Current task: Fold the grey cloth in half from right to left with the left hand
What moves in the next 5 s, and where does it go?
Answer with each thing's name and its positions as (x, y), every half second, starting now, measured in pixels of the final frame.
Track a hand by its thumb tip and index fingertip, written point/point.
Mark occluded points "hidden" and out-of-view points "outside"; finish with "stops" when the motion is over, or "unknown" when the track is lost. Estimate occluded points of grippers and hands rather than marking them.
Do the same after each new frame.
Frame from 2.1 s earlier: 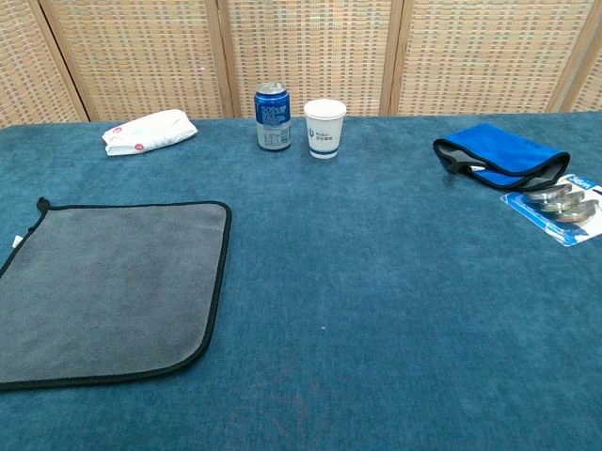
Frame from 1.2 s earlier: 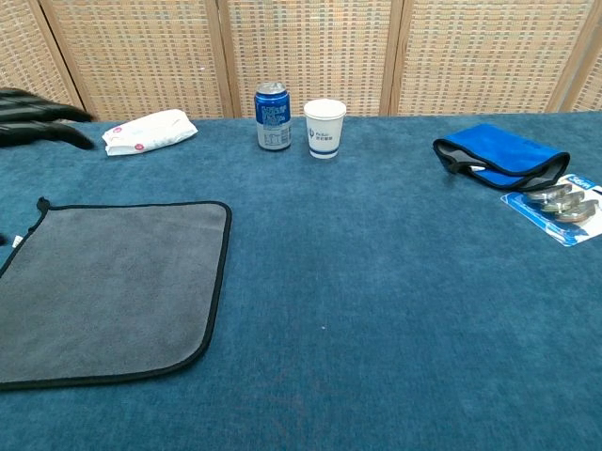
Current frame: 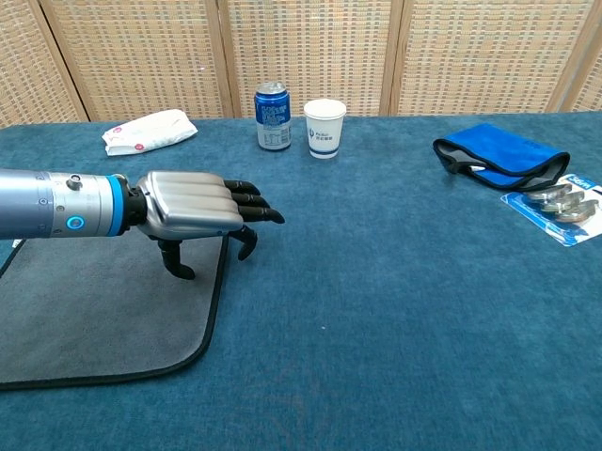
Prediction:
grey and green cloth: (105, 291) (105, 291) (104, 291) (103, 291) (103, 291) (97, 291) (82, 290) (61, 287) (52, 285) (47, 283) (47, 283)
silver and black robot hand: (193, 276)/(240, 258) (198, 278)/(239, 262) (187, 276)/(219, 262) (192, 272)/(214, 262) (198, 269)/(210, 262) (181, 264)/(188, 258) (123, 259)/(135, 252) (44, 264)/(65, 256) (6, 271)/(26, 262) (0, 272)/(9, 263) (0, 280)/(17, 270)

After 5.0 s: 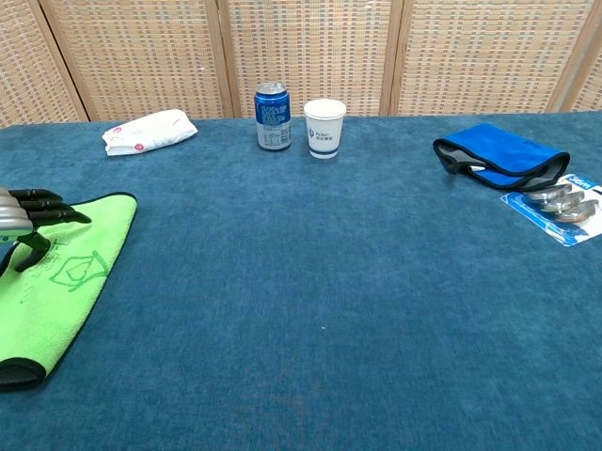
silver and black robot hand: (0, 280)/(17, 270) (0, 274)/(75, 221) (0, 288)/(1, 280) (0, 315)/(0, 290) (0, 318)/(0, 292) (0, 321)/(0, 295) (0, 323)/(0, 297) (0, 327)/(0, 301) (0, 331)/(0, 305) (0, 333)/(0, 308) outside

